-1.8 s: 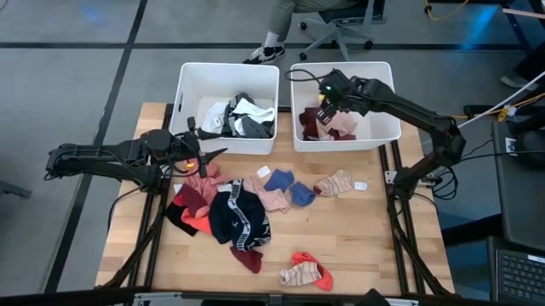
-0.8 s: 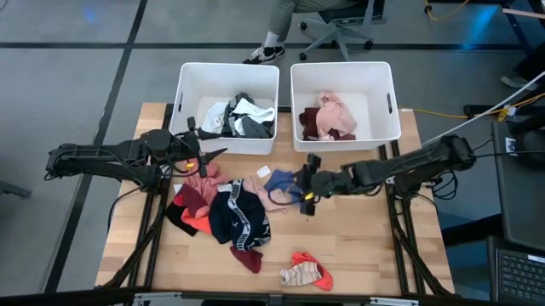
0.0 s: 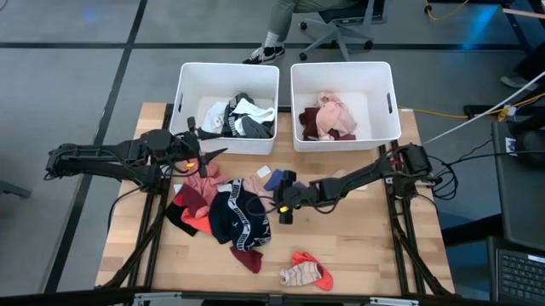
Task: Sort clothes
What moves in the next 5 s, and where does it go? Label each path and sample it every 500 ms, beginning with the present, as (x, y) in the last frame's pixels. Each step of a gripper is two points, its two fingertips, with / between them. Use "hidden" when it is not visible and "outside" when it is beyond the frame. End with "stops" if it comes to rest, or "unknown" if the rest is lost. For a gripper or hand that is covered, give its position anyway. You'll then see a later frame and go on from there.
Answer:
pale pink sock: (267, 196) (264, 194) (261, 193) (281, 164) (300, 136) (319, 114) (334, 99) (335, 111) (337, 114) stops
robot's left gripper: (224, 137)/(227, 149) (224, 137)/(227, 149) (225, 137)/(227, 149) (224, 137)/(227, 149) (225, 137)/(227, 149) (224, 137)/(227, 149) (225, 137)/(227, 149) (225, 137)/(227, 149) (226, 139)/(229, 150) (224, 144)/(227, 155) (213, 170)/(217, 179)
robot's right gripper: (270, 203)/(271, 190) (269, 202)/(270, 195) (267, 195)/(267, 193) (279, 170)/(279, 168) (306, 132)/(308, 130) (329, 98)/(330, 96) (340, 89)/(342, 87) (334, 104)/(346, 96) (306, 162)/(311, 148) (307, 187)/(309, 171) (308, 190)/(309, 175)

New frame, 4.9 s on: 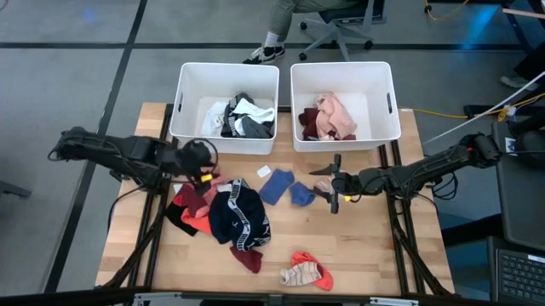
salmon pink garment: (203, 180) (203, 180) (203, 180) (208, 180) (227, 182) (246, 180) (259, 180) (263, 177) (286, 154) (321, 106) (333, 98)
robot's left gripper: (215, 165)/(219, 174) (209, 176)/(214, 185) (216, 179)/(221, 187) (224, 182)/(224, 182) (248, 167)/(248, 167) (260, 167)/(260, 167) (261, 167)/(261, 167) (257, 163)/(258, 168) (233, 157)/(234, 167) (231, 162)/(232, 171) (231, 162)/(232, 171)
robot's right gripper: (308, 190)/(309, 175) (306, 191)/(307, 176) (302, 192)/(303, 177) (302, 183)/(306, 169) (299, 181)/(301, 165) (273, 184)/(274, 167) (261, 183)/(262, 174) (263, 175)/(264, 174) (291, 136)/(291, 136) (338, 80)/(339, 79) (344, 81)/(346, 79)

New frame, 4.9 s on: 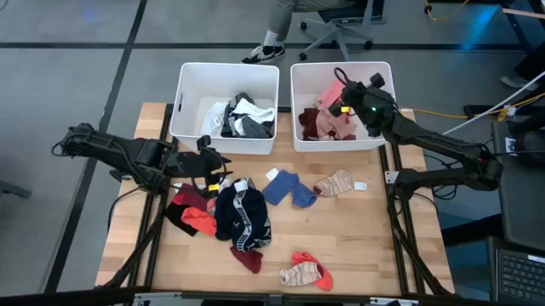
salmon pink garment: (333, 97) (336, 102) (332, 115) (345, 117) stops
maroon sock with pink toe: (192, 196) (192, 196) (192, 196) (192, 196) (192, 196) (194, 200) (196, 202) (203, 201) (227, 192) (255, 184) (271, 190)
robot's left gripper: (231, 162)/(232, 171) (231, 162)/(232, 171) (231, 162)/(232, 171) (226, 167)/(227, 176) (207, 187)/(209, 195) (203, 200)/(204, 208) (205, 199)/(205, 207) (208, 204)/(208, 205) (229, 190)/(229, 190) (249, 177)/(249, 177) (267, 190)/(267, 190)
robot's right gripper: (344, 79)/(345, 78) (343, 89)/(359, 81) (345, 116)/(359, 106) (338, 132)/(350, 121) (321, 142)/(329, 127) (306, 160)/(310, 142) (304, 166)/(307, 148) (304, 166)/(307, 148) (304, 167)/(307, 149) (303, 176)/(303, 158) (291, 190)/(286, 171)

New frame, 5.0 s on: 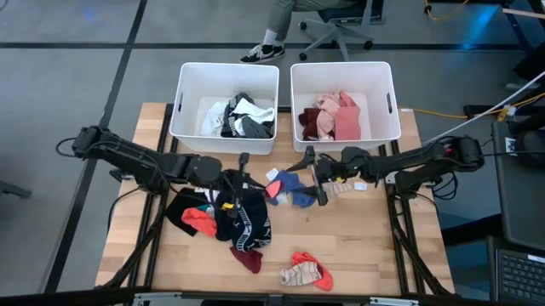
maroon sock with pink toe: (271, 190) (272, 190) (277, 183) (297, 155) (330, 117) (344, 117) stops
navy underwear with lettered waistband: (243, 214) (243, 214) (243, 214) (243, 214) (243, 214) (243, 214) (243, 214) (243, 214) (244, 213) (244, 212) (250, 195)
blue sock with white tag: (279, 186) (279, 186) (279, 186) (279, 186) (279, 186) (279, 186) (279, 186) (279, 186) (279, 186) (279, 186) (285, 174)
robot's left gripper: (267, 190)/(267, 190) (268, 189)/(268, 189) (268, 184)/(268, 188) (244, 175)/(244, 184) (237, 179)/(237, 188) (237, 179)/(237, 188) (237, 179)/(237, 188) (238, 187)/(238, 196) (236, 215)/(234, 223) (245, 208)/(243, 216) (250, 167)/(251, 175)
robot's right gripper: (291, 190)/(286, 171) (277, 193)/(274, 182) (275, 188)/(275, 187) (297, 141)/(297, 140) (338, 95)/(339, 94) (349, 105)/(349, 104) (349, 106)/(358, 100) (338, 123)/(349, 110) (323, 166)/(325, 147) (313, 194)/(310, 170) (305, 189)/(305, 165)

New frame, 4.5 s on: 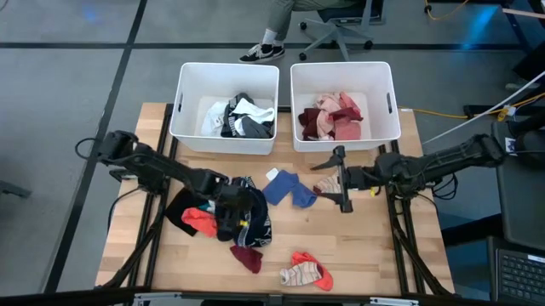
navy underwear with lettered waistband: (244, 212) (250, 195) (255, 181) stops
maroon sock: (247, 258) (247, 256) (247, 255) (247, 255) (247, 253) (252, 238) (264, 208) (270, 187) (269, 182) (272, 175) (289, 151)
blue sock with white tag: (279, 186) (285, 174) (290, 164) stops
bright coral sock: (199, 221) (204, 218) (209, 215) stops
robot's left gripper: (245, 208)/(243, 216) (250, 167)/(251, 175) (242, 218)/(239, 226) (239, 231)/(235, 237) (240, 237)/(237, 241) (240, 228)/(240, 229) (256, 194)/(256, 194) (263, 179)/(263, 179) (266, 178)/(266, 178) (265, 176)/(265, 179) (241, 165)/(242, 174)
robot's right gripper: (313, 194)/(310, 170) (305, 189)/(305, 165) (304, 186)/(305, 163) (303, 187)/(304, 164) (303, 187)/(304, 164) (302, 188)/(303, 166) (287, 195)/(287, 173) (271, 190)/(274, 169) (267, 185)/(269, 173) (269, 178)/(269, 176) (293, 149)/(293, 149)

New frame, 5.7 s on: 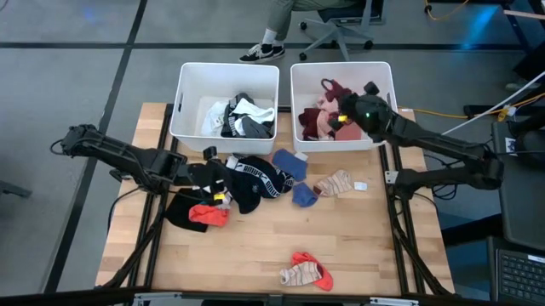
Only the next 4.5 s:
maroon sock: (336, 92) (335, 105) stops
robot's right gripper: (338, 94)/(339, 93) (340, 105)/(349, 98) (335, 112)/(349, 98) (328, 156)/(337, 139) (332, 191)/(336, 172) (321, 210)/(323, 192) (317, 208)/(320, 190) (307, 242)/(304, 224) (300, 264)/(297, 245) (297, 256)/(296, 252)

